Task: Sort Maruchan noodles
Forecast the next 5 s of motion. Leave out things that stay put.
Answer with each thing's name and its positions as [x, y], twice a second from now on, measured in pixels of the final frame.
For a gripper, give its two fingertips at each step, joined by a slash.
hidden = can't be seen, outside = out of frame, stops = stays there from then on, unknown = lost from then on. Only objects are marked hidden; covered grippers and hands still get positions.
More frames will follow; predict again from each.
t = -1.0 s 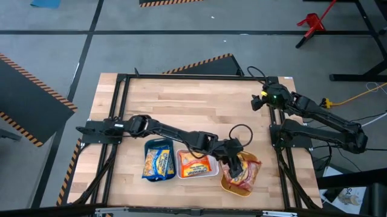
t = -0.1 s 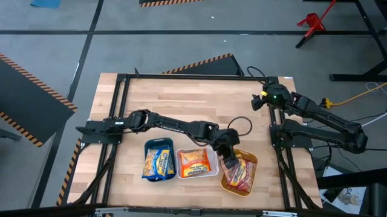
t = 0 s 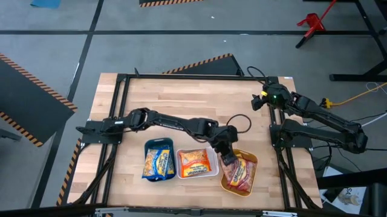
robot's left gripper: [231, 156]/[233, 159] [230, 137]/[231, 141] [185, 76]/[186, 81] [146, 84]/[147, 88] [145, 103]/[145, 106] [147, 107]/[148, 110] [154, 114]/[154, 117] stops
robot's right gripper: [253, 95]/[262, 90] [247, 91]/[255, 86] [244, 86]/[249, 81] [244, 91]/[247, 83] [258, 94]/[261, 88] [249, 107]/[248, 101] [241, 115]/[243, 109] stops

